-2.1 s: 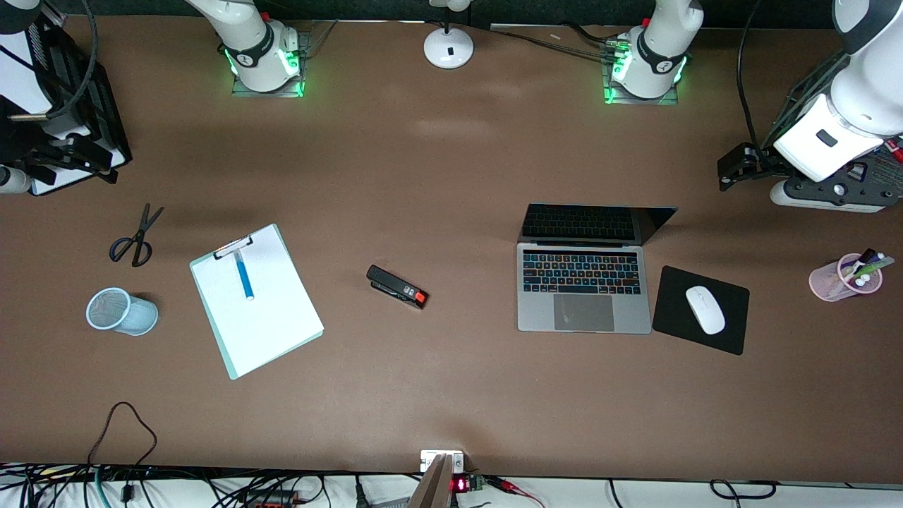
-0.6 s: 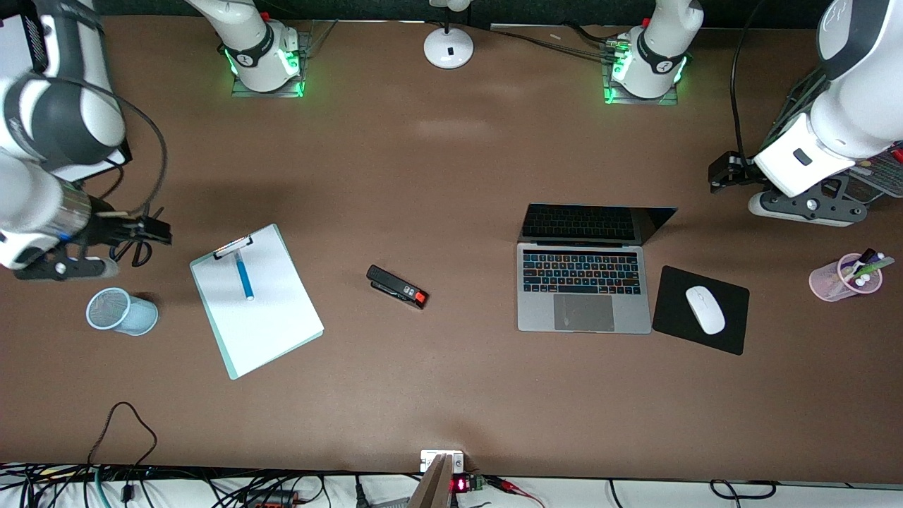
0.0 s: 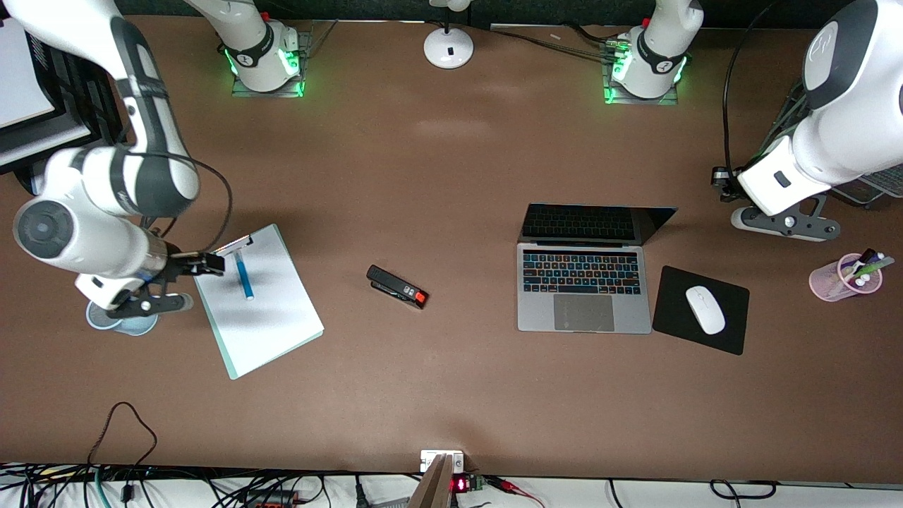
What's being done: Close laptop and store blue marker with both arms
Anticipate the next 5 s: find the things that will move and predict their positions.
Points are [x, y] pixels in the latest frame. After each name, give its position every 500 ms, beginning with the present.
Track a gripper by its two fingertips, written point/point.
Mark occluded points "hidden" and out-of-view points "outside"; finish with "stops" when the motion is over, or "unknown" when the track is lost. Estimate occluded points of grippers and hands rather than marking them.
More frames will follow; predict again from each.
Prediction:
silver laptop: [587, 267] [587, 267] [587, 267] [587, 267] [587, 267] [586, 273] [584, 283] stops
blue marker: [244, 275] [244, 275] [244, 275] [244, 275] [244, 275] [244, 275] [244, 275] [244, 275] [229, 280] [196, 292] [146, 294]
robot's left gripper: [722, 195]/[724, 196] [722, 186]/[722, 186] [669, 175]/[670, 175] [619, 169]/[619, 169] [608, 196]/[608, 196] [599, 219]/[599, 219] [595, 235]/[596, 235] [603, 260]/[603, 260] [607, 283]/[608, 283] [602, 295]/[602, 295] [600, 299]/[600, 299]
robot's right gripper: [174, 278]/[218, 272] [194, 299]/[234, 286] [209, 305]/[245, 289] [223, 303]/[255, 286] [228, 300]/[258, 284] [233, 298]/[257, 285] [239, 296]/[253, 289] [243, 294]/[249, 291] [237, 301]/[243, 297] [200, 311]/[208, 306] [147, 310]/[154, 302]

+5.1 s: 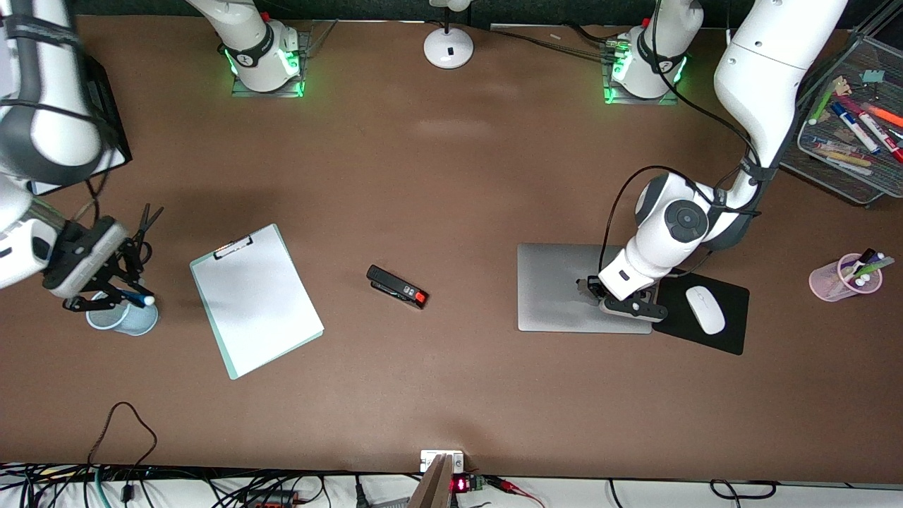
blue marker: [133, 294] [121, 279] [111, 270] [110, 272] [109, 277] [106, 284] [111, 293] [116, 298] [119, 301] [120, 305] [121, 309]
robot's left gripper: [600, 301]/[601, 301] [599, 302]/[599, 302] [607, 303]/[608, 303] [638, 279]/[639, 279] [669, 247]/[670, 247] [683, 229]/[689, 230] [675, 220]/[714, 228] [672, 217]/[724, 227] [696, 203]/[752, 212] [718, 201]/[772, 205] [725, 200]/[778, 202]
robot's right gripper: [141, 305]/[148, 297] [131, 286]/[135, 277] [120, 271]/[122, 263] [115, 271]/[117, 263] [125, 270]/[127, 263] [114, 279]/[116, 272] [121, 286]/[123, 278] [121, 291]/[123, 283] [124, 292]/[126, 285] [119, 297]/[125, 279] [83, 305]/[100, 263]

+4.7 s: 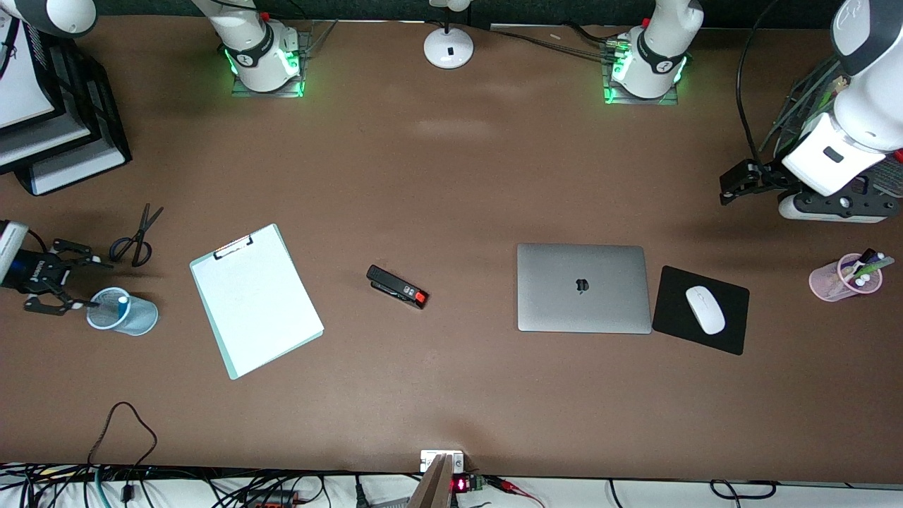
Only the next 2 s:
robot's right gripper: [102, 304]/[115, 271] [80, 299]/[97, 254] [99, 270]/[123, 235] [123, 238]/[159, 220] [94, 193]/[145, 190]

